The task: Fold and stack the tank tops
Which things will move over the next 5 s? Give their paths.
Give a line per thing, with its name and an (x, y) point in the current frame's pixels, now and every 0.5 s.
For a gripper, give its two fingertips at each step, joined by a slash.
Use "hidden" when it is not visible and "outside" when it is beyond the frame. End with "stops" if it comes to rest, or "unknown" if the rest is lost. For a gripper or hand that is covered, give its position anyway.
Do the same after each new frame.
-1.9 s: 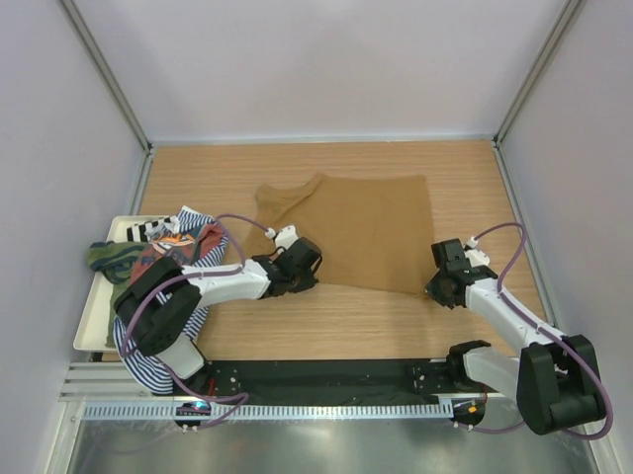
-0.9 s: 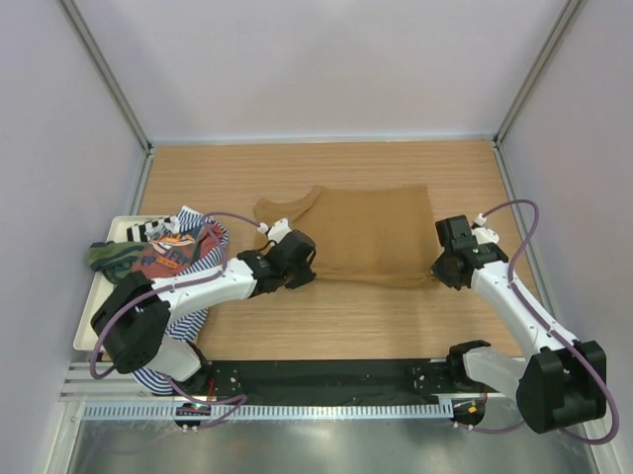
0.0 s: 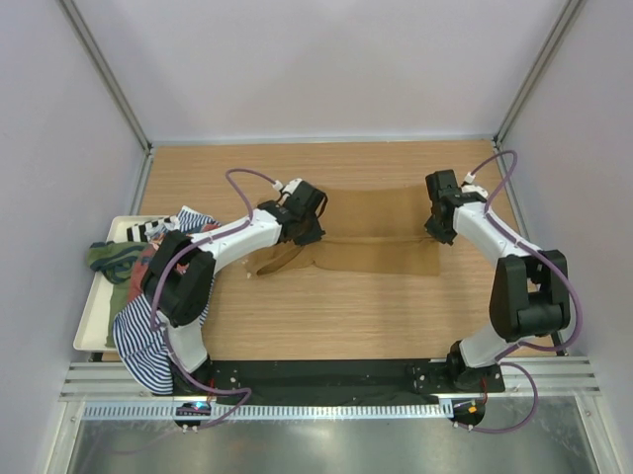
tan tank top: (348, 231) (347, 229) (347, 229) (347, 229) (347, 229) (347, 229) (347, 231) (349, 241) (350, 252) stops
robot's left gripper: (317, 238)/(317, 238) (315, 232)/(316, 232) (294, 224)/(314, 218) (244, 250)/(262, 242) (237, 261)/(254, 253) (248, 262)/(261, 255) (244, 260)/(244, 260) (243, 262)/(243, 261) (227, 280)/(245, 268) (250, 227)/(270, 217) (257, 224)/(269, 219)
robot's right gripper: (439, 238)/(439, 239) (437, 232)/(438, 233) (437, 227)/(456, 242) (433, 262)/(447, 273) (432, 266)/(434, 267) (433, 265)/(433, 265) (436, 267)/(436, 267) (441, 279)/(441, 279) (444, 280)/(456, 289) (435, 227)/(456, 242) (429, 203)/(445, 214)

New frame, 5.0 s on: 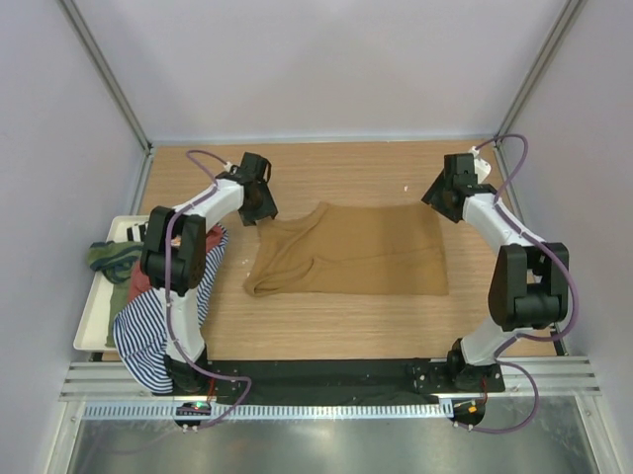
tan tank top: (350, 252) (342, 249) (341, 249) (341, 249) (341, 249) (341, 249) (341, 249) (341, 248) (341, 252) (339, 256) (337, 259)
robot's left gripper: (257, 223)/(272, 217) (250, 222)/(254, 221) (248, 208)/(274, 201) (285, 192)/(311, 187) (304, 190)/(322, 186) (311, 201)/(322, 199) (314, 202)/(314, 202) (310, 200)/(310, 200) (311, 213)/(311, 213) (308, 219)/(309, 219) (309, 229)/(309, 229)
robot's right gripper: (429, 202)/(446, 213) (427, 202)/(442, 212) (418, 196)/(429, 203) (417, 195)/(424, 199) (419, 196)/(419, 196) (418, 196)/(418, 196) (418, 196)/(418, 196) (420, 193)/(420, 193) (422, 197)/(422, 197) (430, 211)/(430, 211) (436, 227)/(436, 227)

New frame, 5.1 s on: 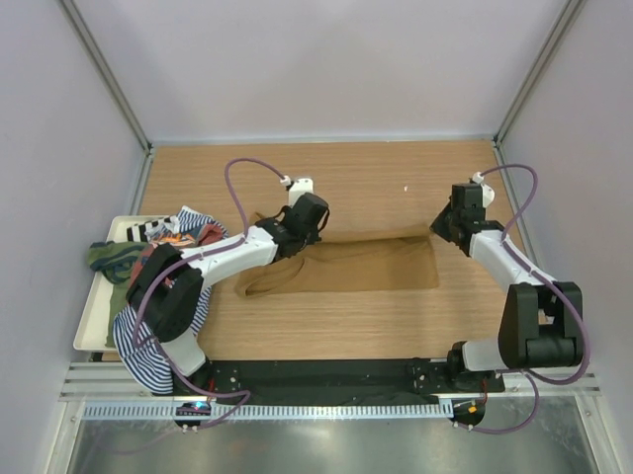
tan tank top: (337, 260) (337, 263) (337, 266) (335, 270) (335, 270) (335, 270) (335, 270) (335, 271) (335, 272) (335, 276) (338, 269)
robot's left gripper: (309, 230)/(309, 230) (311, 253)/(311, 253) (306, 272)/(306, 272) (298, 280)/(303, 280) (274, 256)/(298, 252) (254, 211)/(278, 203) (257, 225)/(265, 224) (238, 254)/(239, 254) (242, 257)/(243, 256) (244, 253)/(246, 252) (266, 220)/(267, 219)
robot's right gripper: (436, 227)/(436, 227) (436, 252)/(436, 252) (436, 265)/(437, 265) (438, 253)/(447, 259) (414, 250)/(423, 254) (409, 254)/(416, 257) (409, 254)/(416, 257) (409, 255)/(416, 258) (410, 255)/(418, 259) (417, 267)/(429, 272) (410, 283)/(422, 289)

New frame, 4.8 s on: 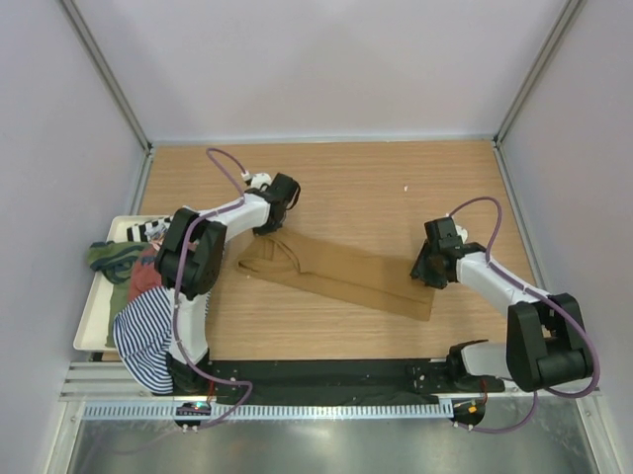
tan tank top: (338, 273) (337, 260) (336, 259) (339, 260) (339, 260) (339, 260) (341, 260) (344, 250) (346, 235) stops
robot's left gripper: (259, 231)/(260, 231) (285, 196)/(286, 196) (306, 182)/(312, 181) (288, 168)/(317, 161) (262, 196)/(291, 184) (273, 237)/(292, 225) (284, 227)/(294, 220) (299, 198)/(309, 191) (308, 189)/(326, 178) (302, 233)/(326, 228) (296, 301)/(319, 298)
robot's right gripper: (414, 277)/(426, 283) (395, 296)/(408, 300) (374, 317)/(387, 318) (368, 288)/(398, 290) (361, 234)/(385, 236) (339, 209)/(354, 212) (332, 210)/(343, 212) (345, 207)/(345, 207) (366, 190)/(374, 195) (377, 225)/(395, 232) (380, 299)/(397, 302)

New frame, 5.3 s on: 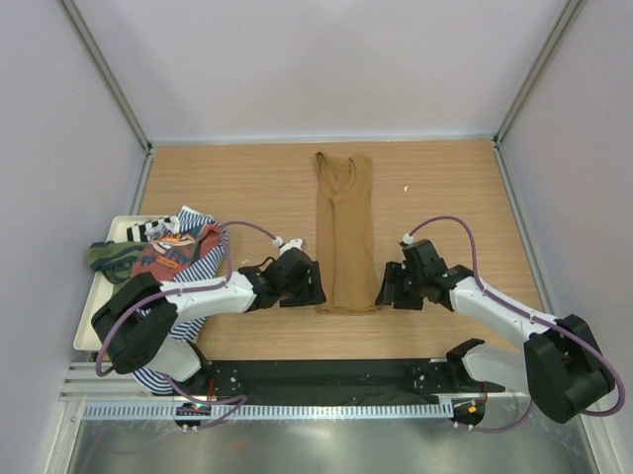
tan tank top: (346, 235) (346, 235) (346, 235) (345, 237) (344, 237) (343, 230) (343, 217) (344, 212) (343, 209) stops
robot's left gripper: (303, 300)/(325, 298) (315, 302)/(326, 299) (323, 302)/(328, 300) (320, 307)/(320, 307) (317, 303)/(317, 303) (323, 292)/(324, 292) (319, 248)/(320, 248) (319, 218)/(319, 218) (318, 210)/(319, 210) (312, 209)/(316, 206) (293, 221)/(310, 211)
robot's right gripper: (376, 303)/(393, 306) (377, 303)/(384, 304) (374, 309)/(378, 309) (379, 310)/(379, 310) (380, 300)/(380, 300) (377, 285)/(377, 285) (372, 238)/(372, 238) (372, 212)/(372, 212) (368, 203)/(368, 203) (362, 196)/(373, 200) (375, 203)/(396, 211)

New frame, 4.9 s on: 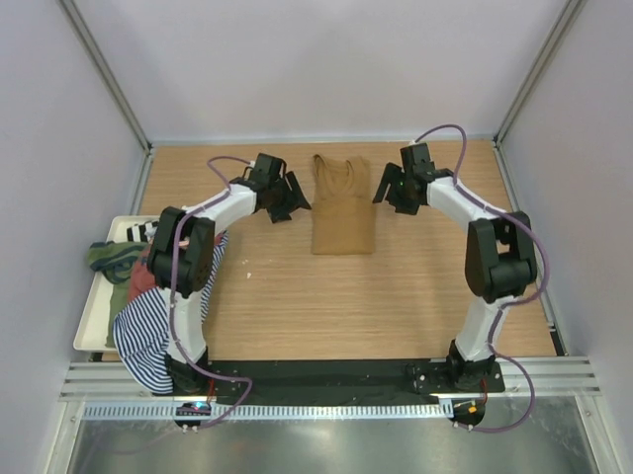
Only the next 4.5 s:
tan tank top: (342, 206) (342, 206) (342, 210) (344, 227) (347, 253) (346, 267) (347, 274) (346, 268) (348, 263) (349, 260)
robot's left gripper: (293, 218)/(310, 207) (310, 242)/(327, 234) (317, 250)/(326, 246) (320, 269)/(320, 269) (328, 293)/(329, 293) (331, 305)/(332, 304) (338, 317)/(338, 317) (337, 301)/(337, 301) (328, 278)/(328, 278) (323, 260)/(323, 260)
robot's right gripper: (374, 202)/(395, 210) (368, 227)/(388, 234) (363, 246)/(373, 249) (372, 268)/(372, 268) (377, 284)/(377, 284) (386, 291)/(386, 291) (389, 287)/(390, 287) (384, 268)/(384, 268) (376, 251)/(376, 251) (369, 234)/(369, 234)

